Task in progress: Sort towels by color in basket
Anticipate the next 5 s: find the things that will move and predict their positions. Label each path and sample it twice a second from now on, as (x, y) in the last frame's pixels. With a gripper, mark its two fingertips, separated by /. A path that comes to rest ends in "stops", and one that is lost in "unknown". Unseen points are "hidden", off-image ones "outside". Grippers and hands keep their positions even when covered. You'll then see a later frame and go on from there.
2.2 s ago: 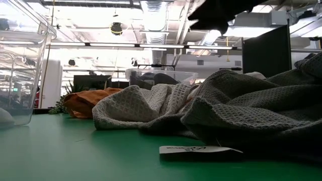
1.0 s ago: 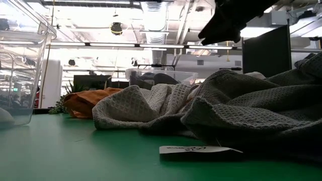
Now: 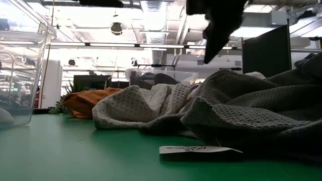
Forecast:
dark gray towel: (254, 111) (254, 111) (254, 111) (260, 107) (251, 84) (215, 50) (173, 38) (173, 37) (183, 40) (147, 65) (153, 73)
robot's left gripper: (124, 5)/(123, 5) (123, 7)/(122, 7) (123, 10)/(122, 10) (122, 12)/(121, 12) (121, 14)/(119, 14) (121, 13)/(120, 13) (120, 16)/(119, 15) (123, 13)/(122, 13) (124, 17)/(124, 16) (124, 20)/(125, 20) (121, 25)/(122, 25)
robot's right gripper: (210, 56)/(207, 63) (243, 85)/(234, 86) (230, 63)/(223, 65) (247, 101)/(243, 100) (215, 31)/(215, 31) outside outside outside outside (146, 3)/(146, 3) (171, 51)/(171, 51)

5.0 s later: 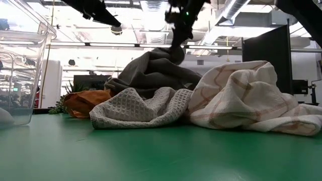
dark gray towel: (153, 73) (153, 75) (153, 75) (153, 74) (153, 74) (153, 74) (153, 76) (153, 66) (156, 54) (158, 68) (159, 75)
robot's left gripper: (121, 25)/(122, 25) (122, 22)/(122, 23) (122, 23)/(122, 23) (120, 27)/(121, 27) (106, 24)/(107, 23) (99, 22)/(99, 21) (97, 25)/(97, 24) (96, 27)/(96, 26) (94, 29)/(94, 28) stops
robot's right gripper: (171, 51)/(171, 51) (167, 76)/(168, 76) (166, 83)/(168, 84) (169, 58)/(171, 61) (151, 44)/(153, 43) (152, 62)/(151, 53) (154, 68)/(153, 62) (147, 36)/(147, 35) (149, 12)/(150, 11) (160, 56)/(161, 56) (171, 88)/(171, 88)

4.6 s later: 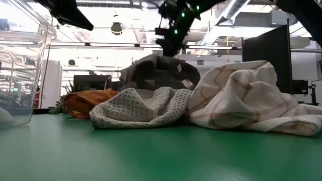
robot's left gripper: (95, 29)/(95, 28) (94, 29)/(94, 28) (94, 29)/(94, 29) (93, 31)/(93, 30) (93, 31)/(93, 30) (93, 31)/(93, 30) (119, 29)/(119, 29) (146, 52)/(147, 53) (156, 65)/(156, 65) (155, 67)/(155, 67) (154, 51)/(155, 51)
robot's right gripper: (162, 64)/(162, 64) (173, 89)/(173, 89) (168, 63)/(171, 64) (155, 56)/(159, 58) (160, 85)/(164, 86) (156, 56)/(160, 58) (174, 48)/(176, 48) (190, 41)/(192, 42) (191, 30)/(194, 31) (198, 29)/(201, 29) (198, 30)/(201, 30)

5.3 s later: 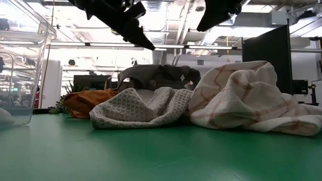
dark gray towel: (159, 78) (159, 78) (159, 78) (159, 78) (159, 78) (159, 78) (159, 78) (159, 77) (162, 73) (170, 64) (171, 77)
robot's left gripper: (155, 49)/(155, 49) (146, 62)/(147, 64) (144, 62)/(145, 64) (137, 68)/(137, 70) (139, 57)/(139, 58) (139, 61)/(139, 61) (138, 63)/(136, 65) (148, 70)/(147, 73) (148, 58)/(148, 58) (161, 39)/(162, 39) (155, 80)/(155, 81)

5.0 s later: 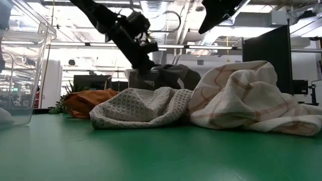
dark gray towel: (171, 77) (171, 76) (171, 76) (171, 76) (171, 76) (172, 75) (170, 64) (163, 64) (160, 69) (162, 73) (159, 80)
robot's left gripper: (155, 80)/(155, 81) (159, 64)/(162, 66) (160, 43)/(161, 44) (190, 49)/(190, 50) (194, 72)/(195, 75) (192, 70)/(192, 70) (187, 48)/(187, 48) (150, 60)/(150, 60) (163, 72)/(163, 72) (168, 81)/(168, 81) (155, 105)/(155, 105)
robot's right gripper: (200, 33)/(202, 32) (200, 33)/(202, 32) (227, 25)/(230, 24) (223, 46)/(226, 46) (222, 49)/(224, 49) (221, 49)/(224, 48) (221, 49)/(224, 49) (220, 47)/(222, 46) (217, 43)/(219, 43) stops

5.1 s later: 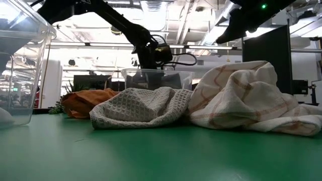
orange towel: (92, 104) (92, 104) (90, 104) (89, 104) (87, 104) (87, 104) (87, 104) (87, 104) (86, 104) stops
robot's left gripper: (155, 107)/(155, 107) (156, 106)/(155, 106) (164, 91)/(157, 92) (164, 68)/(159, 69) (165, 71)/(164, 72) (161, 76)/(160, 76) (163, 76)/(161, 75) (169, 76)/(166, 76) (159, 105)/(156, 105) (165, 86)/(162, 85) (171, 62)/(169, 62)

